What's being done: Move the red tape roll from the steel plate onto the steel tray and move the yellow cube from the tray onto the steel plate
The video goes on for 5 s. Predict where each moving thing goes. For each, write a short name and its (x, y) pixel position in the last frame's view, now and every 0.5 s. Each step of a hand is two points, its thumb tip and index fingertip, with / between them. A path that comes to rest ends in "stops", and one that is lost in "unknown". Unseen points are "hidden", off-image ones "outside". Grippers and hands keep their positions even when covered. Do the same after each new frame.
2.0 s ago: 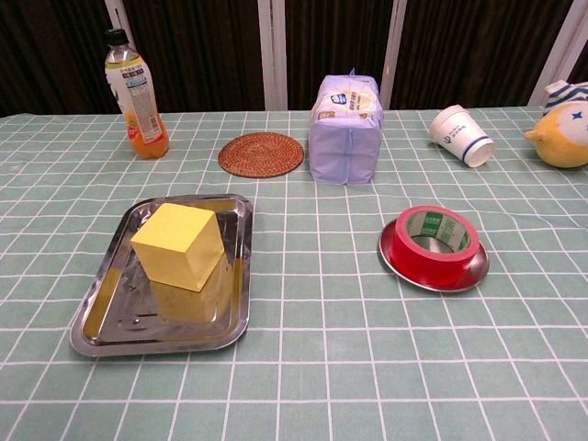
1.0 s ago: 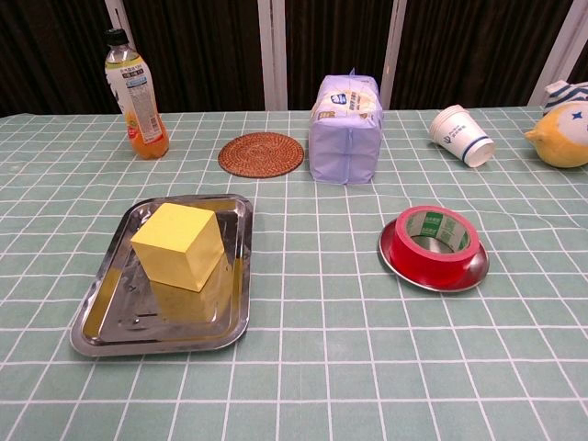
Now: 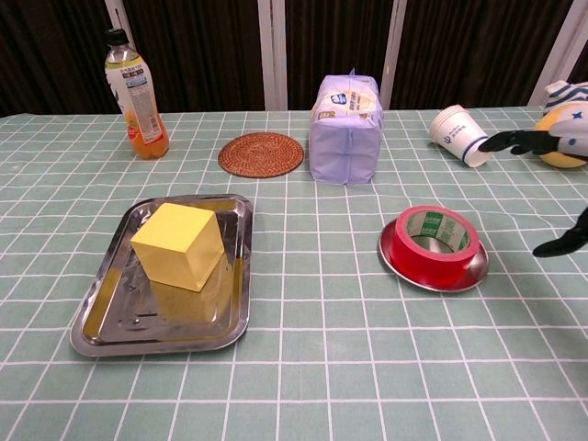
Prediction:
red tape roll: (435, 245) (435, 245) (435, 245) (432, 249) (427, 244) (391, 188) (341, 190) (335, 212) stops
right robot hand: (534, 253)/(479, 149) (477, 267)/(425, 174) (459, 277)/(411, 190) (447, 276)/(404, 191) (440, 272)/(403, 207) (402, 214)/(374, 151) (345, 213)/(325, 156) (334, 233)/(309, 156) (463, 205)/(429, 111) outside outside

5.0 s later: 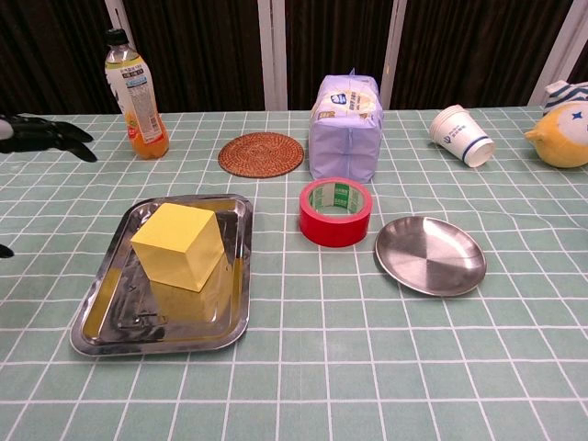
yellow cube: (179, 246) (179, 246) (179, 246) (176, 246) (211, 229) (302, 253) (357, 300) stops
left robot hand: (12, 255)/(96, 160) (125, 280)/(190, 197) (154, 276)/(213, 197) (163, 271)/(216, 208) (200, 253)/(249, 190) (289, 279)/(343, 212) (326, 315)/(390, 241) (311, 227)/(361, 141) (309, 222)/(346, 153) (330, 237)/(358, 169) (341, 252)/(370, 183)

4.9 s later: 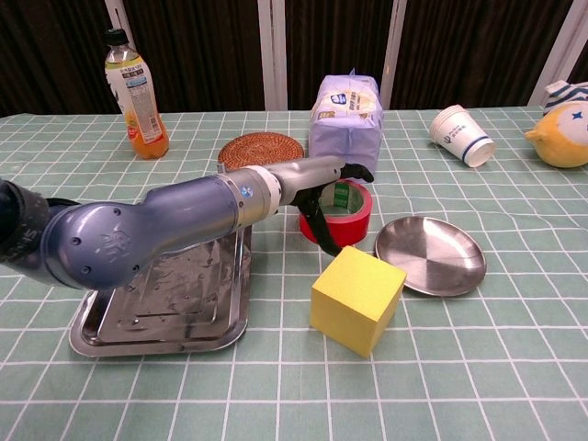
red tape roll: (335, 212) (328, 218) (306, 166) (187, 197) (150, 237) (148, 244) stops
left robot hand: (341, 254)/(372, 180) (340, 243)/(363, 194) (319, 195)/(343, 138) (193, 227)/(227, 169) (155, 259)/(199, 192) (96, 218)/(134, 124) outside outside outside outside outside
right robot hand: outside outside outside outside outside outside (510, 266)/(437, 153) (434, 298)/(355, 192) (386, 330)/(302, 229) (386, 326)/(314, 245) (396, 327)/(341, 264)

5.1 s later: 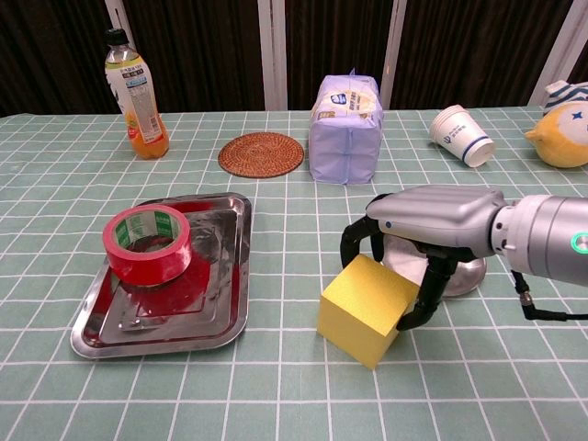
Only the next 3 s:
yellow cube: (367, 311) (372, 287) (425, 214) (451, 232) (454, 238) stops
right robot hand: (398, 327)/(346, 267) (403, 303)/(353, 243) (450, 228)/(413, 174) (476, 243)/(439, 193) (477, 257)/(415, 177) (554, 223)/(485, 138) outside

